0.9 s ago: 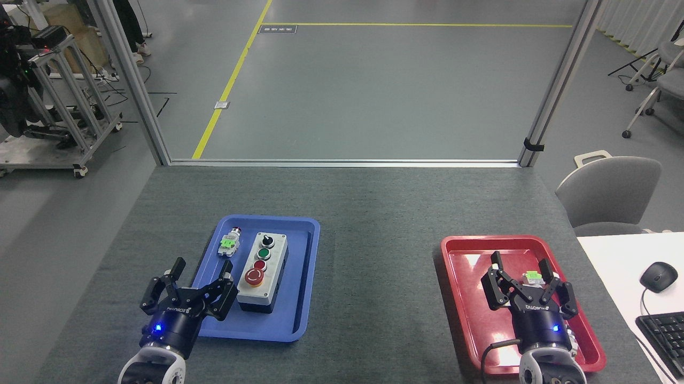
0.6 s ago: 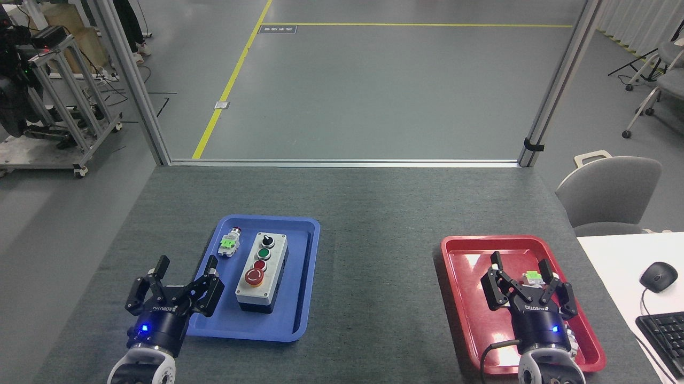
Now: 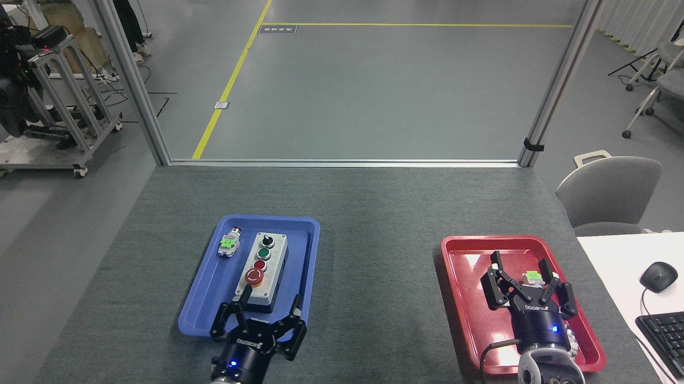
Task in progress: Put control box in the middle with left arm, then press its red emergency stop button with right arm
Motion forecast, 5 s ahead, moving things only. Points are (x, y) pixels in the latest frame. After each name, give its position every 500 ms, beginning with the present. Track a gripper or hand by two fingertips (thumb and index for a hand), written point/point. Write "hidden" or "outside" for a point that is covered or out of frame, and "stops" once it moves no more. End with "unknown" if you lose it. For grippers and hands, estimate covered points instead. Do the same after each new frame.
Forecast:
grey control box with buttons: (262, 271) (262, 271) (262, 271) (262, 271) (262, 271) (260, 263) (290, 255) (359, 279) (386, 295) (382, 300) (382, 303)
left robot hand: (298, 298)/(248, 288) (300, 301)/(253, 292) (281, 296)/(234, 290) (277, 297)/(232, 290) (279, 296)/(232, 294) (277, 287)/(230, 284) (306, 287)/(256, 276) (368, 313)/(321, 293) (391, 325)/(348, 302) (388, 340)/(345, 311) (323, 318)/(276, 300)
right robot hand: (496, 254)/(543, 262) (496, 255)/(543, 262) (498, 255)/(546, 262) (497, 256)/(545, 263) (494, 256)/(542, 263) (494, 255)/(542, 263) (495, 254)/(543, 262) (499, 253)/(546, 261) (509, 253)/(559, 260) (517, 253)/(567, 261) (497, 249)/(523, 248)
robot's left gripper: (250, 285)/(293, 293) (258, 291)/(299, 299) (231, 287)/(273, 292) (232, 287)/(272, 292) (235, 288)/(274, 293) (254, 277)/(255, 277) (261, 254)/(261, 254) (371, 293)/(371, 293) (361, 297)/(386, 315) (368, 303)/(406, 328) (271, 297)/(314, 310)
robot's right gripper: (539, 261)/(495, 255) (540, 261)/(496, 255) (542, 260)/(498, 255) (542, 261)/(497, 256) (540, 262)/(496, 256) (539, 261)/(495, 255) (540, 261)/(496, 255) (543, 259)/(498, 253) (552, 258)/(507, 253) (565, 261)/(519, 254) (502, 246)/(502, 246)

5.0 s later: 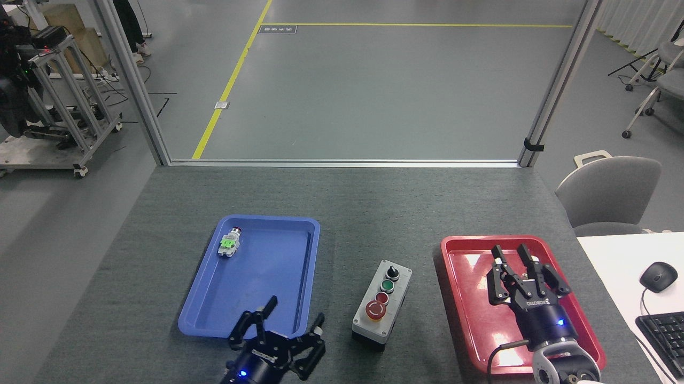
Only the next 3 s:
left robot hand: (321, 317)/(274, 300) (233, 253)/(188, 250) (227, 256)/(182, 256) (225, 257)/(179, 260) (226, 258)/(180, 261) (232, 270)/(187, 273) (240, 283)/(198, 288)
right robot hand: (496, 249)/(522, 247) (412, 310)/(404, 289) (390, 317)/(380, 296) (375, 322)/(365, 302) (373, 322)/(364, 302) (404, 279)/(411, 266) (450, 224)/(478, 220)
robot's left gripper: (268, 295)/(310, 308) (186, 248)/(227, 248) (172, 256)/(212, 248) (182, 259)/(221, 253) (181, 260)/(221, 254) (189, 278)/(228, 272) (201, 287)/(239, 281)
robot's right gripper: (499, 246)/(499, 246) (400, 291)/(400, 291) (374, 297)/(374, 297) (363, 306)/(363, 306) (366, 303)/(366, 303) (401, 260)/(368, 280) (521, 240)/(480, 242)

